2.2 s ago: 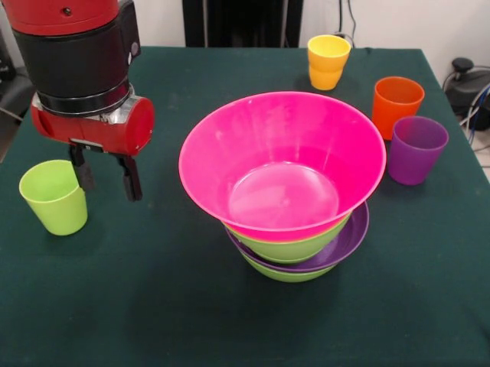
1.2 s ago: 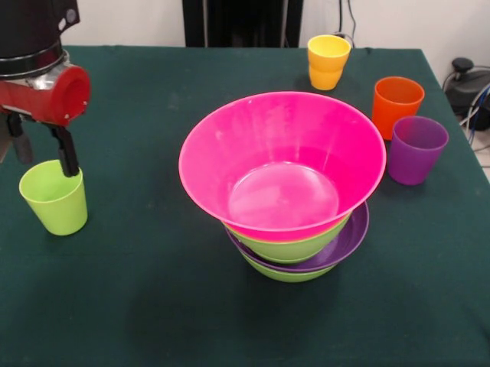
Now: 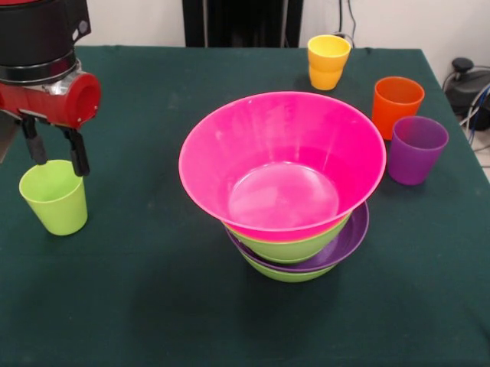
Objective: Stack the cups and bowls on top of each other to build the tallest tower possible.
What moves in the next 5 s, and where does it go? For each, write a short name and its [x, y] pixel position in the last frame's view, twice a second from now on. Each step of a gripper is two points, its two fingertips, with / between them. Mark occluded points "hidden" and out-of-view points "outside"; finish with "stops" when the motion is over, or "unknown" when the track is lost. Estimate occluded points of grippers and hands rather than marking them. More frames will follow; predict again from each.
light green plastic cup: [55, 197] [55, 197] [55, 197] [59, 196] [66, 194] [69, 197] [66, 207] [62, 227] [60, 234] stops
gripper: [79, 173]/[49, 164] [86, 181]/[57, 173] [94, 189]/[66, 181] [112, 201]/[85, 193] [119, 216]/[91, 208] [118, 219]/[92, 212] [94, 206]/[68, 198] [77, 184]/[49, 175] [74, 181]/[45, 173] [70, 180]/[42, 172] [71, 184]/[44, 175]

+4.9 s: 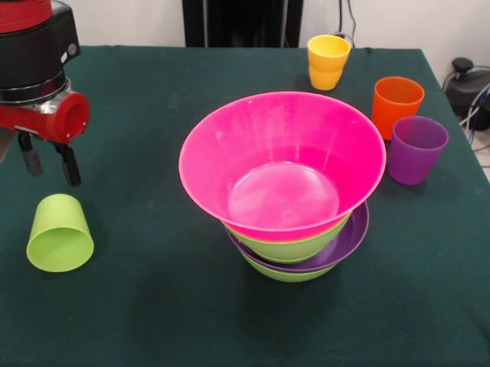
gripper: [71, 184]/[43, 175] [71, 184]/[43, 176] [64, 181]/[36, 172] [48, 180]/[19, 170] [46, 140]/[13, 131] [66, 87]/[27, 79] [93, 51]/[49, 45] [102, 17]/[56, 9] outside outside outside

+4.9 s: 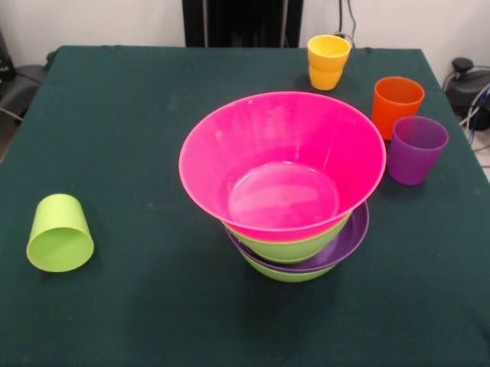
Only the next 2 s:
gripper: outside outside outside outside [262, 17]/[220, 1]

